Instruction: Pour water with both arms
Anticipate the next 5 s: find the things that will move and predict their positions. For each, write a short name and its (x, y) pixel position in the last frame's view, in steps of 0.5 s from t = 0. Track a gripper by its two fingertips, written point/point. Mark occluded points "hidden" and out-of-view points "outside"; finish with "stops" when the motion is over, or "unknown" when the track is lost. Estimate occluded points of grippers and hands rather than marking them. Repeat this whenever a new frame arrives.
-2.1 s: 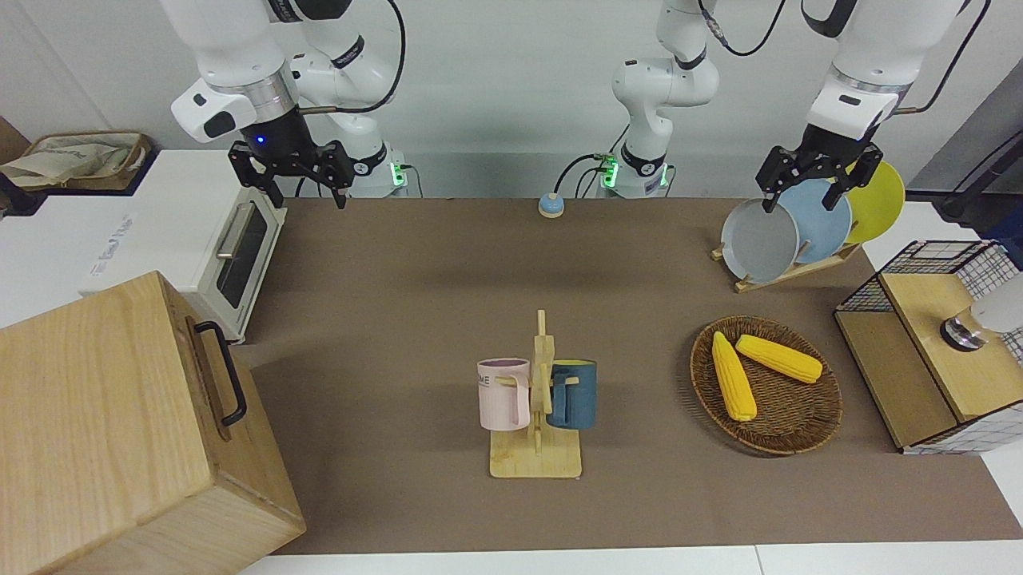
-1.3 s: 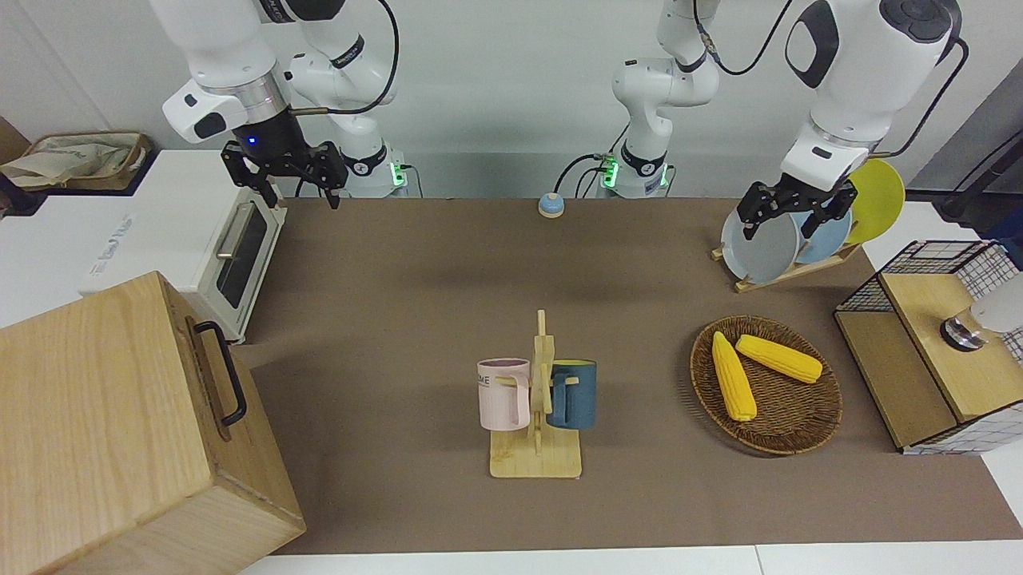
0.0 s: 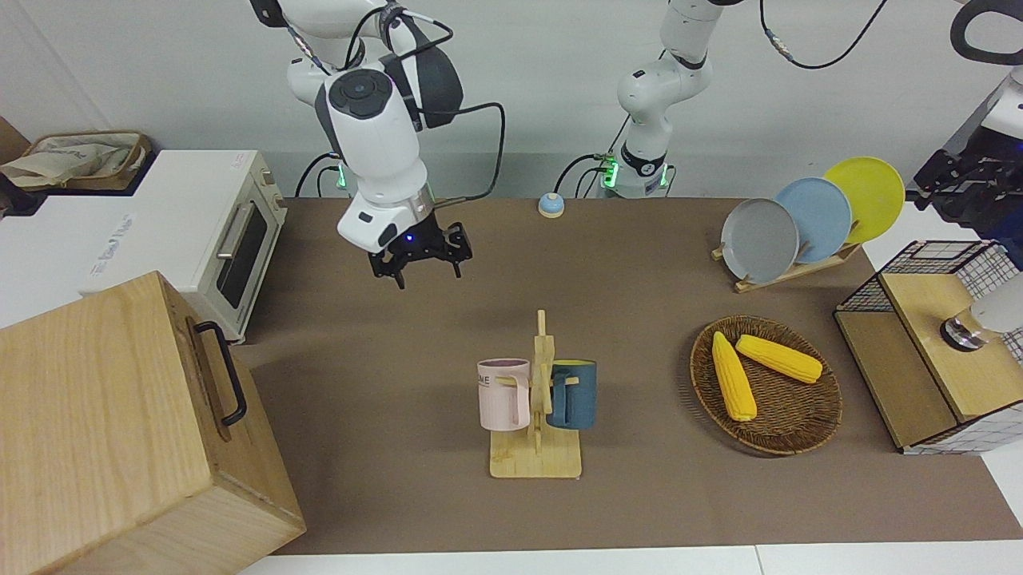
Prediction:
pink mug: (504, 395) (504, 395) (504, 395) (504, 396) (502, 398) (494, 395) (469, 386) (432, 367) (427, 324) (465, 300) (531, 289)
white bottle with metal cap: (993, 313) (993, 313) (993, 313) (993, 313) (993, 313) (995, 313) (1003, 311) (1010, 296) (995, 252) (952, 230) (891, 222)
left gripper: (401, 289)/(459, 276) (427, 335)/(483, 321) (452, 382)/(507, 366) (469, 391)/(494, 376) (475, 393)/(483, 382) (465, 391)/(473, 380) (439, 380)/(447, 370) (402, 361)/(412, 351) (400, 320)/(410, 311) (441, 296)/(451, 289) (510, 283)/(520, 278)
right gripper: (918, 209)/(975, 222) (948, 235)/(998, 245) (978, 260)/(1021, 268) (983, 290)/(1017, 287) (987, 308)/(1005, 293) (994, 315)/(1000, 294) (1005, 308)/(1009, 289) (1016, 276)/(1020, 266) (1006, 244)/(1011, 230) (952, 232)/(968, 216) (870, 232)/(904, 216)

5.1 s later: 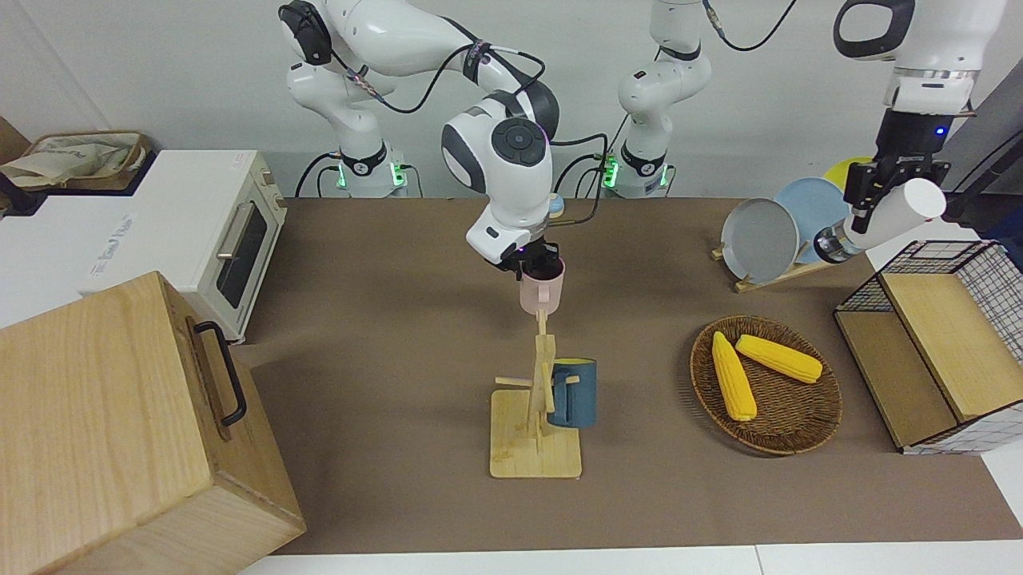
pink mug: (540, 287) (594, 289) (605, 294) (612, 298) stops
white bottle with metal cap: (882, 220) (794, 225) (764, 226) (739, 227) (704, 229) (668, 231) (637, 233) (629, 235) (625, 240) (629, 252) (627, 256)
left gripper: (519, 281)/(529, 276) (572, 283)/(582, 276) (574, 286)/(603, 283) (572, 289)/(622, 290) (485, 259)/(540, 260) (392, 226)/(451, 228) (309, 198)/(371, 200) (285, 199)/(347, 203) (260, 199)/(320, 205) (234, 197)/(293, 207) (238, 193)/(297, 204)
right gripper: (858, 232)/(895, 216) (773, 235)/(813, 222) (744, 235)/(785, 224) (719, 235)/(761, 225) (685, 234)/(726, 228) (649, 234)/(691, 231) (618, 233)/(659, 233) (610, 235)/(650, 235) (606, 239)/(646, 239) (610, 247)/(650, 247) (607, 249)/(647, 249)

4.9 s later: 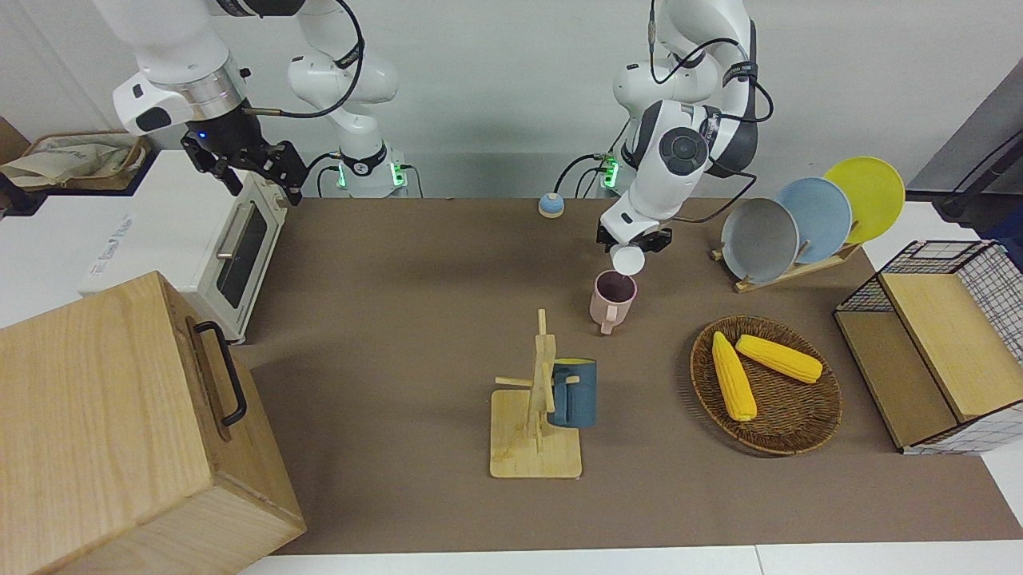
white bottle with metal cap: (627, 257) (627, 251) (628, 243) (625, 240) (620, 240) (660, 237) (774, 227) (891, 231) (989, 244) (999, 279) (998, 300)
right gripper: (607, 249)/(647, 249) (606, 245)/(647, 245) (608, 238)/(649, 238) (605, 239)/(646, 238) (600, 241)/(643, 240) (641, 241)/(682, 236) (754, 235)/(794, 223) (877, 236)/(908, 222) (984, 244)/(1003, 231) (999, 278)/(1009, 262) (997, 301)/(1004, 282)

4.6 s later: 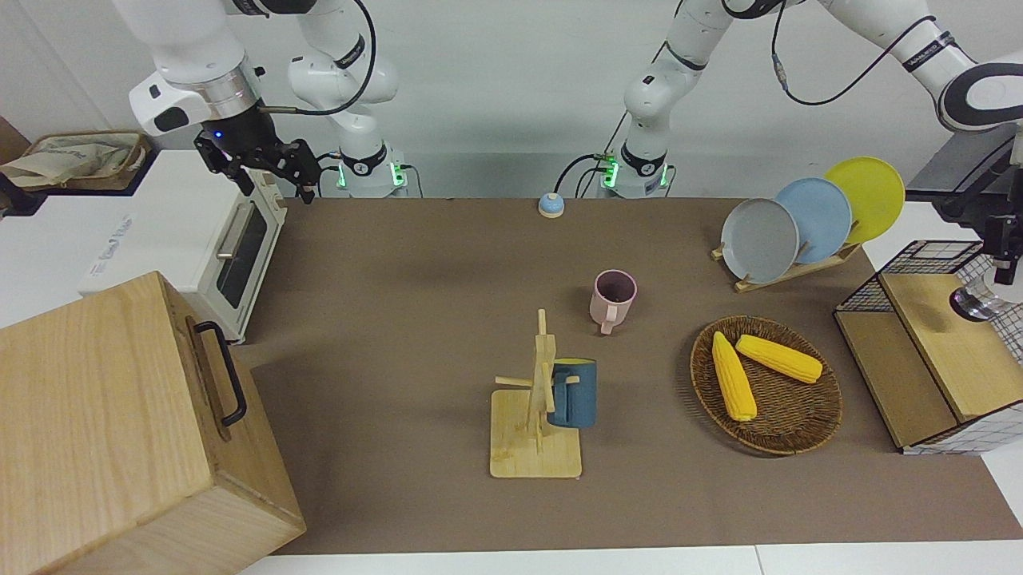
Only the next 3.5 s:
white bottle with metal cap: (1001, 286) (997, 304) (994, 311) stops
right gripper: (1002, 284)/(1010, 268) (996, 305)/(1003, 285) (993, 313)/(1001, 292) (990, 309)/(1009, 292) (976, 277)/(1013, 273) (957, 233)/(1012, 245) (890, 222)/(949, 225) (799, 223)/(855, 221)

